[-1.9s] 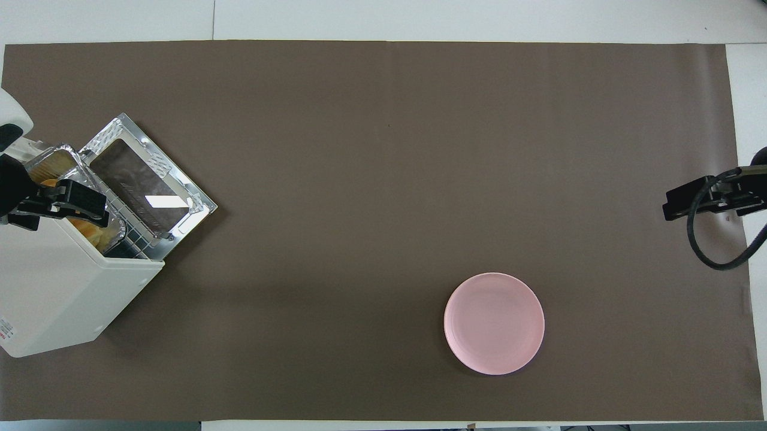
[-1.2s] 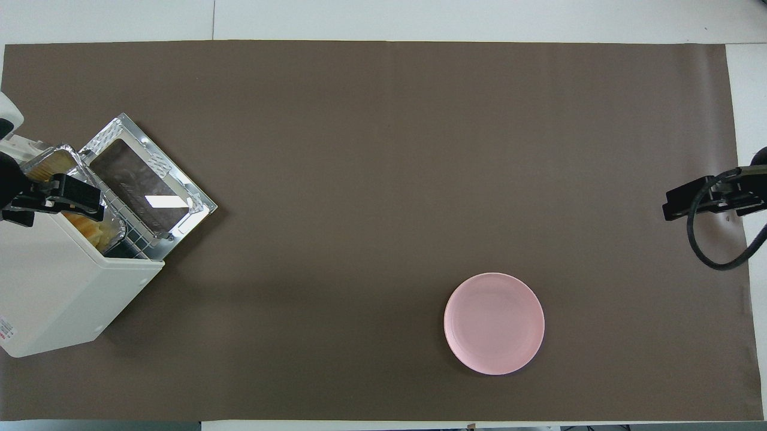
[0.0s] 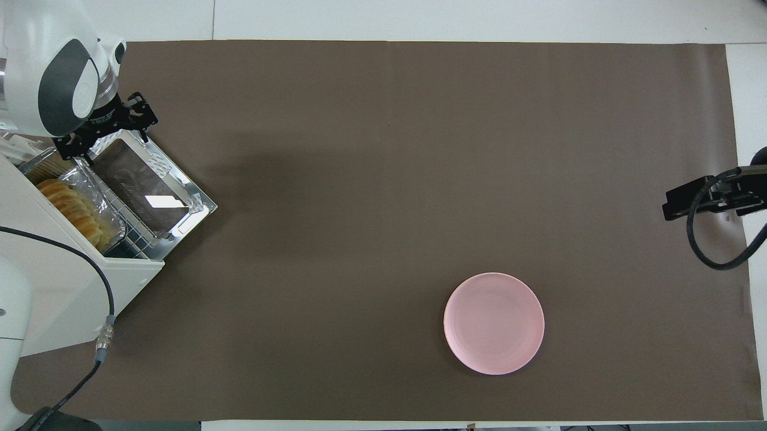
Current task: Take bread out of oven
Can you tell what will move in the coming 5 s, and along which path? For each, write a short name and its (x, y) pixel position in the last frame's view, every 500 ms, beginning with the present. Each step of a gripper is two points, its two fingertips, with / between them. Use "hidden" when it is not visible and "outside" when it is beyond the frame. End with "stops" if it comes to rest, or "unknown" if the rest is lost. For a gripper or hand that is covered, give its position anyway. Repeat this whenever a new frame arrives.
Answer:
aluminium foil tray: (72, 202) (72, 202) (72, 202) (72, 202) (82, 200) (84, 198) (125, 168) (264, 177) (341, 194) (343, 208) (343, 208)
golden ridged bread roll: (71, 211) (71, 211) (71, 211) (71, 211) (80, 209) (81, 206) (124, 171) (260, 177) (336, 193) (338, 207) (338, 207)
robot's left gripper: (139, 137)/(89, 159) (127, 147)/(81, 172) (132, 160)/(90, 186) (137, 167)/(95, 193) (121, 185)/(109, 193) (114, 190)/(114, 190) (156, 154)/(155, 154) (319, 173)/(318, 173) (371, 206)/(371, 206) (383, 196)/(356, 198) (224, 133)/(166, 153)

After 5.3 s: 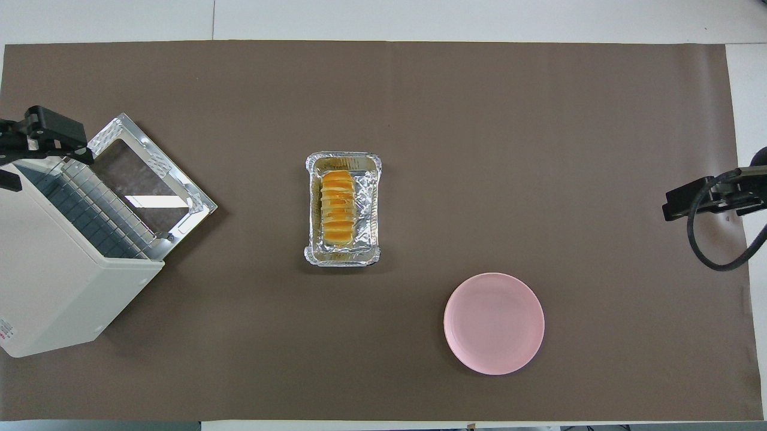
aluminium foil tray: (343, 208) (343, 208) (343, 208) (343, 208) (343, 208) (375, 186) (434, 164) (492, 164) (494, 171) stops
golden ridged bread roll: (338, 207) (338, 207) (338, 207) (338, 207) (338, 207) (369, 185) (425, 163) (480, 165) (482, 172) stops
robot's left gripper: (83, 156)/(16, 181) (71, 203)/(6, 219) (93, 208)/(28, 220) (92, 209)/(26, 220) (93, 218)/(29, 222) (110, 214)/(46, 218) (114, 206)/(50, 209) (125, 189)/(62, 190) (136, 181)/(73, 180) (129, 179)/(64, 180) (102, 188)/(39, 192)
robot's right gripper: (737, 207)/(670, 212) (645, 195)/(585, 205) (458, 209)/(409, 210) (400, 224)/(359, 212) (388, 229)/(365, 221) (384, 217)/(384, 217) (477, 168)/(476, 168) (519, 186)/(518, 186) (529, 185)/(507, 183) (518, 178)/(477, 173) (511, 183)/(475, 176)

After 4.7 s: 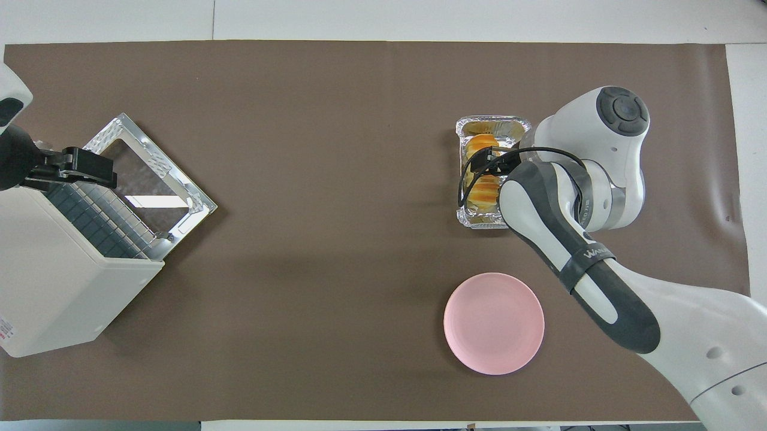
golden ridged bread roll: (482, 172) (483, 172) (489, 170) (495, 213) (497, 305) (499, 323) stops
robot's left gripper: (108, 179)/(44, 182) (98, 189)/(34, 194) stops
robot's right gripper: (517, 180)/(477, 173) (503, 184)/(479, 179) (493, 179)/(489, 179) (506, 218)/(502, 217) (502, 323)/(498, 322) (506, 336)/(503, 335) (516, 330)/(491, 324) (573, 253)/(521, 244) (655, 183)/(596, 192) (676, 198)/(616, 209) (709, 194)/(645, 203)

